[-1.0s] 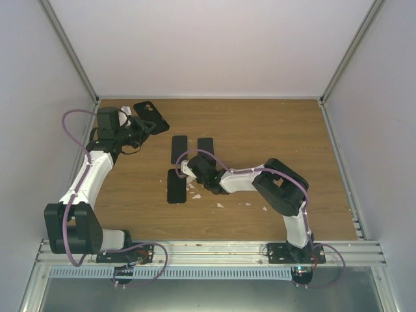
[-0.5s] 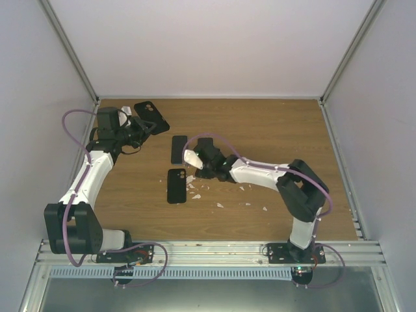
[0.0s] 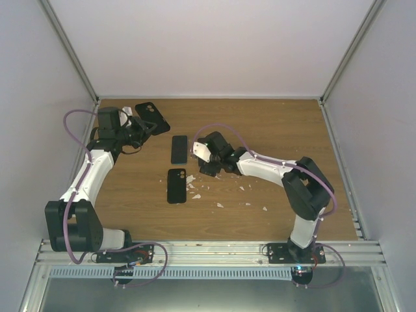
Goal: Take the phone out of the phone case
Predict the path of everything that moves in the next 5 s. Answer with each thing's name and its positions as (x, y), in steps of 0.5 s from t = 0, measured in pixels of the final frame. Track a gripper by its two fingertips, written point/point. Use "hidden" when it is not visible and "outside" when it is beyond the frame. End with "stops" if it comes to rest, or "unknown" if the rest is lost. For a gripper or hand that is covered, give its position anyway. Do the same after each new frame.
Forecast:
black phone case: (153, 118) (153, 118) (153, 118) (153, 118) (153, 118) (160, 129) (180, 154) (187, 172) (190, 160) (193, 160) (194, 166)
robot's left gripper: (155, 127)/(155, 125) (155, 126)/(156, 125) (155, 126)/(156, 125) (155, 126)/(156, 125) (155, 126)/(156, 125) (160, 138)/(160, 137) (179, 174)/(180, 174) (184, 183)/(184, 182) (188, 170)/(189, 169) (193, 167)/(194, 167) (183, 168)/(193, 165)
robot's right gripper: (204, 167)/(212, 145) (204, 170)/(211, 149) (204, 168)/(212, 147) (205, 167)/(212, 146) (203, 165)/(211, 144) (200, 161)/(208, 139) (204, 152)/(214, 130) (206, 148)/(218, 129) (205, 148)/(213, 142) (199, 154)/(203, 151) (201, 161)/(202, 160)

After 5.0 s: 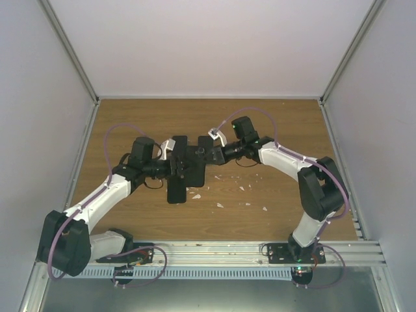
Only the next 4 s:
black phone case: (194, 166) (198, 179) (201, 186) stops
robot's left gripper: (184, 168)/(193, 165) (172, 152)/(186, 148) (171, 154)/(186, 149) (171, 155)/(186, 149) (170, 154)/(185, 148) (170, 154)/(184, 148) (167, 138)/(183, 133) (162, 101)/(179, 102) (136, 111)/(155, 110)
robot's right gripper: (201, 160)/(202, 160) (204, 173)/(204, 173) (207, 180)/(208, 181) (209, 181)/(210, 181) (210, 181)/(212, 182) (206, 176)/(215, 178) (215, 169)/(229, 169) (235, 136)/(250, 131) (275, 123)/(292, 122)

